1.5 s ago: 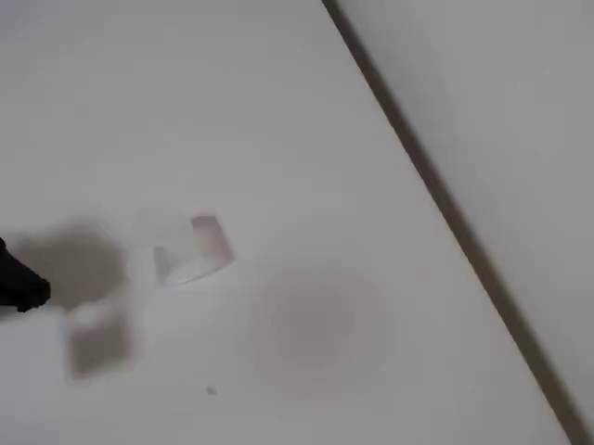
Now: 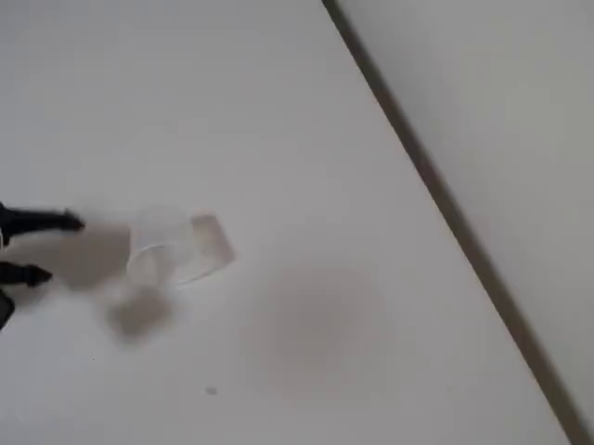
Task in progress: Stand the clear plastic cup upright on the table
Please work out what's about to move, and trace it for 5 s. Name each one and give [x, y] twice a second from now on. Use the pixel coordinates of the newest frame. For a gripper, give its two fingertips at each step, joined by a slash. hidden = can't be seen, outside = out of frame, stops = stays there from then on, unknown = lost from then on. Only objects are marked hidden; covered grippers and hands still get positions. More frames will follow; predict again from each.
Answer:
clear plastic cup: [164, 247] [164, 247] [164, 247] [163, 246] [158, 241] [153, 236] [164, 242] [176, 249] stops
black robot gripper: [84, 225]/[51, 275] [154, 229]/[90, 260] [208, 232]/[123, 248] [198, 237]/[133, 245] [191, 252]/[149, 229] [184, 266]/[165, 212] [194, 278]/[169, 210] [201, 281]/[168, 197] [167, 255]/[141, 162] [71, 248]/[58, 264] [65, 259]/[55, 273]

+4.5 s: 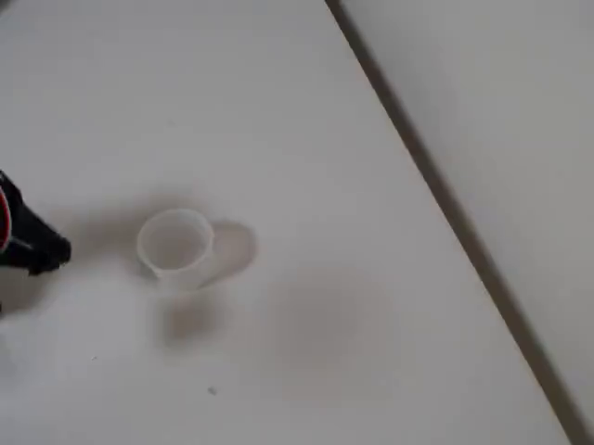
black robot gripper: [71, 248]/[58, 264] [65, 259]/[55, 273] [59, 269]/[52, 283] [54, 279]/[49, 292] stops

